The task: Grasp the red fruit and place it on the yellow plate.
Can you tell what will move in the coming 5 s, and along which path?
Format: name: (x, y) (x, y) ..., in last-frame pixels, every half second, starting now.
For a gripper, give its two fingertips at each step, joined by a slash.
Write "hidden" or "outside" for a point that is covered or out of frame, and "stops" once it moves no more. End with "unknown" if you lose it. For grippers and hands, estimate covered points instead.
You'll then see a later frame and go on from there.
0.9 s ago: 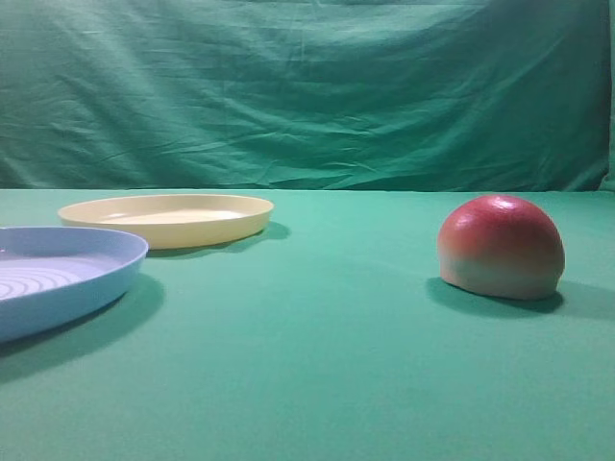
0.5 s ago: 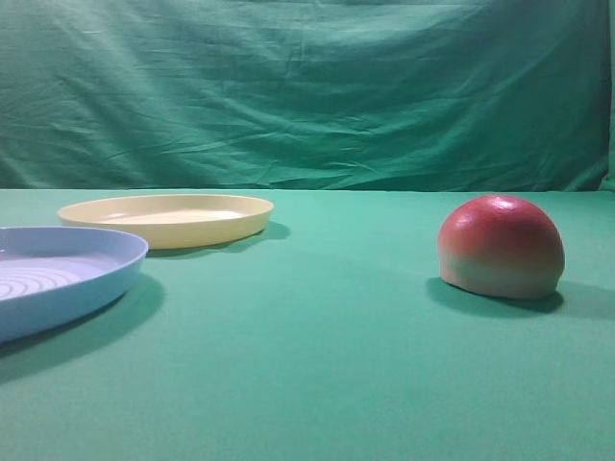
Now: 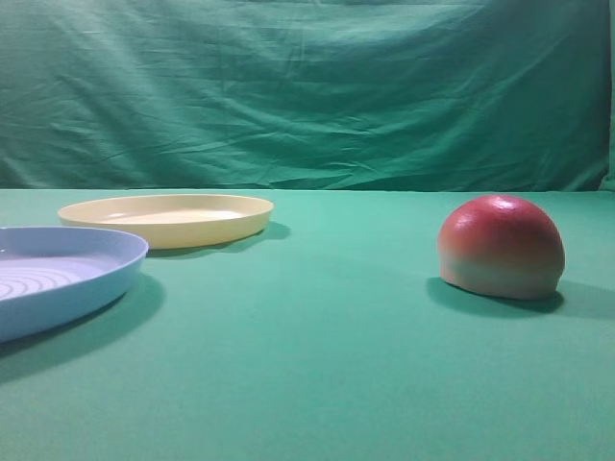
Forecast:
red fruit: (501, 247) (501, 247) (501, 247) (501, 247) (501, 247) (501, 247) (501, 247) (501, 247) (499, 245) (492, 232) (465, 198)
black robot gripper: outside outside outside outside outside outside (529, 57)/(557, 62) (495, 138)/(546, 130) (482, 229)/(573, 199) (467, 243)/(542, 215) (435, 230)/(495, 205)

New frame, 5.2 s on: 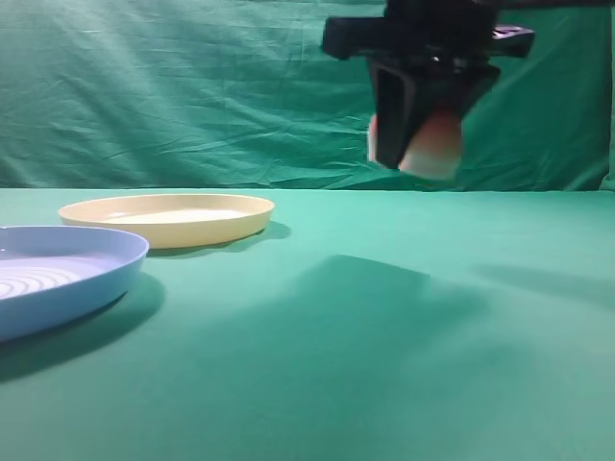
red fruit: (415, 138) (227, 44) (196, 166) (174, 200) stops
black robot gripper: (387, 165)/(441, 147) (202, 58)/(250, 43) (160, 192)/(222, 174) (174, 160)/(246, 133) outside outside outside outside outside outside outside

